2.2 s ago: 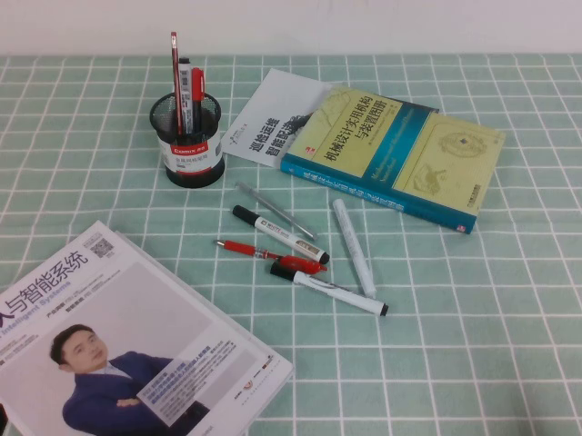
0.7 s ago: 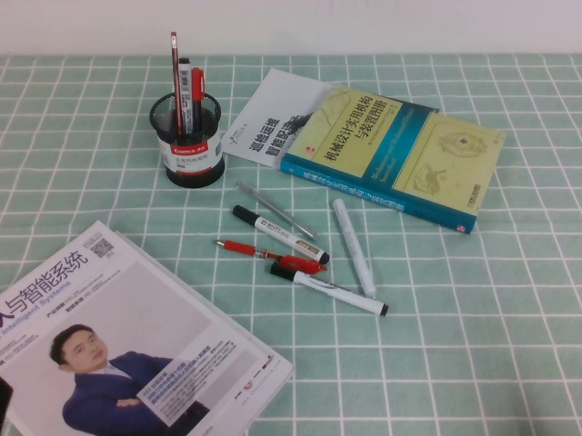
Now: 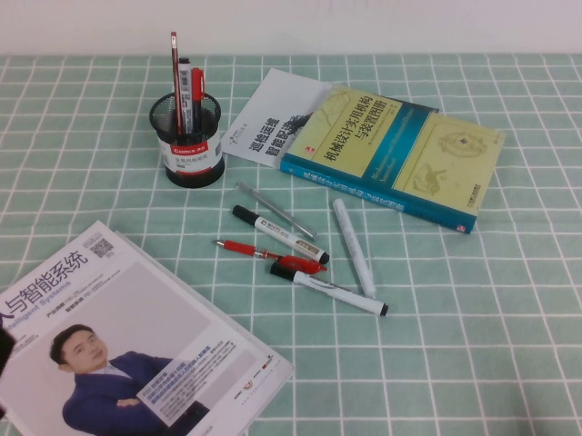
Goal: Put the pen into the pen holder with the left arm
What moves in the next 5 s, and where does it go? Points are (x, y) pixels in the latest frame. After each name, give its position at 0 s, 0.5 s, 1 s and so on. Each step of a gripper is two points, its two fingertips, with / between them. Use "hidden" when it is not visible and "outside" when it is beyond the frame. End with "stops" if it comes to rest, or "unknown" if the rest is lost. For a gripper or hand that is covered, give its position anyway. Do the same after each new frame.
white marker with black cap: (328, 289) (328, 289) (328, 289) (328, 289) (328, 289) (328, 289) (328, 289) (351, 243) (373, 197) (338, 128) (294, 92)
robot's left gripper: outside (133, 268)/(133, 268) (231, 212)/(231, 212) (305, 221)/(305, 221) (341, 274)/(341, 275) (342, 271)/(331, 296) (334, 281)/(321, 305) (329, 288)/(326, 295) (351, 244)/(350, 253) (351, 105)/(360, 112) (283, 111)/(293, 116)

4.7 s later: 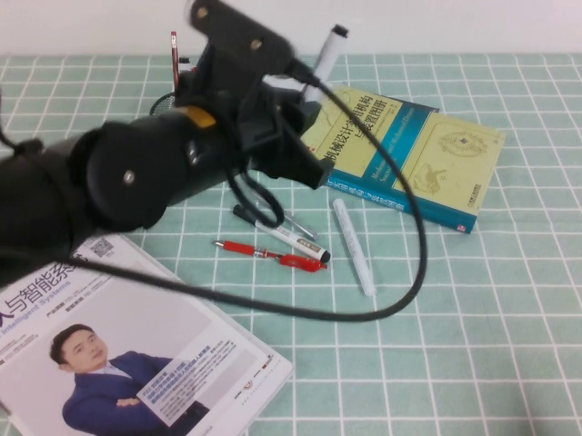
white marker with black cap: (309, 94) (284, 90) (192, 35) (182, 47) (172, 60) (169, 67) (172, 79) (181, 116) stops
robot's left gripper: (302, 106)/(312, 112) (275, 100)/(286, 105) (195, 44)/(205, 46) (143, 34)/(154, 34) (161, 59)/(170, 59) (165, 79)/(174, 79) (165, 76)/(174, 77) (156, 76)/(175, 77) (139, 39)/(141, 39) (55, 124)/(55, 124) (27, 265)/(27, 265)

